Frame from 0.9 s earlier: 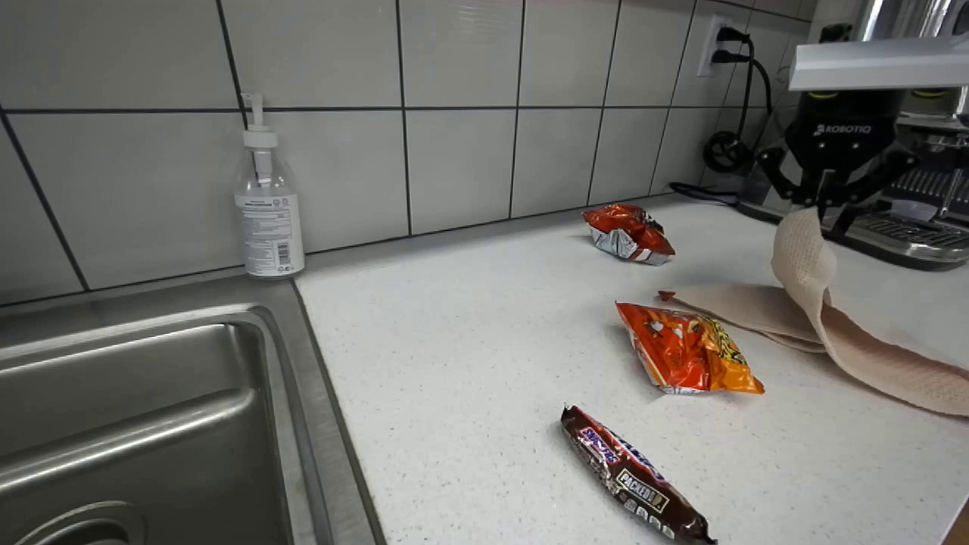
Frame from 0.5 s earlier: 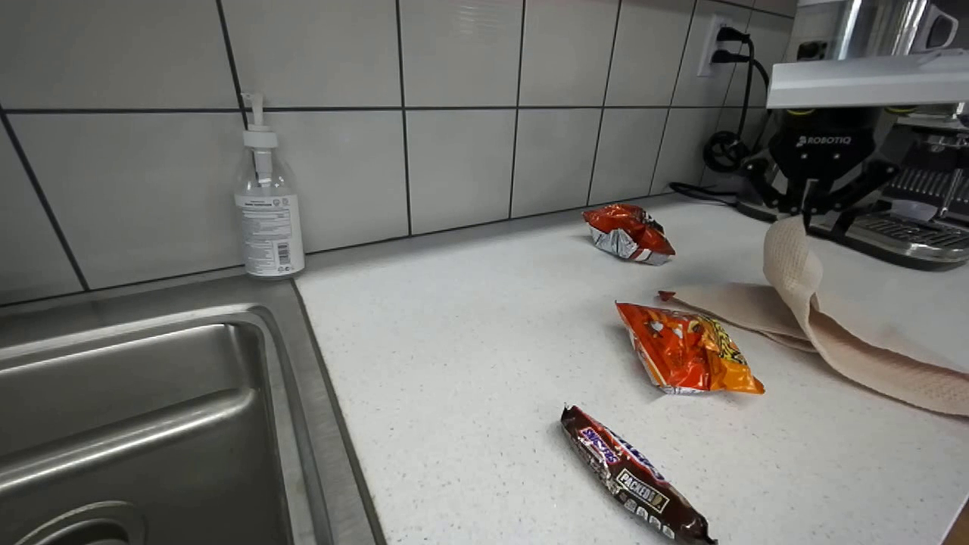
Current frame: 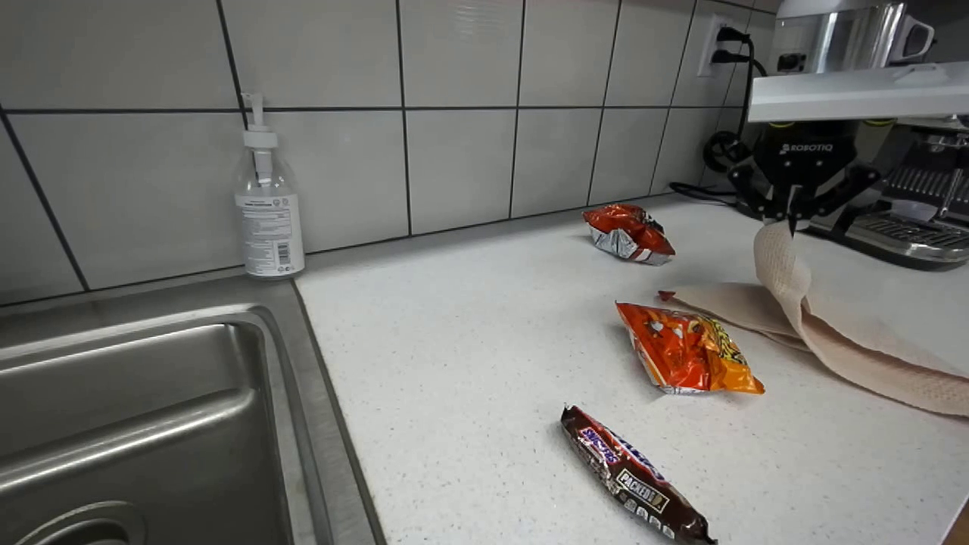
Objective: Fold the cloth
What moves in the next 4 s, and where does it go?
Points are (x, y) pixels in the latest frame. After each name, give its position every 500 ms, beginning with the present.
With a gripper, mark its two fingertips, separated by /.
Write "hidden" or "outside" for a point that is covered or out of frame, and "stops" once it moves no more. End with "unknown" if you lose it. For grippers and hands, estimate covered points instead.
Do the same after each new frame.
gripper: (780, 247)/(775, 247) (773, 249)/(759, 248) (795, 243)/(731, 239) (814, 235)/(727, 229) (837, 235)/(747, 228) (891, 224)/(796, 215) (967, 213)/(868, 203) outside/(955, 204) outside

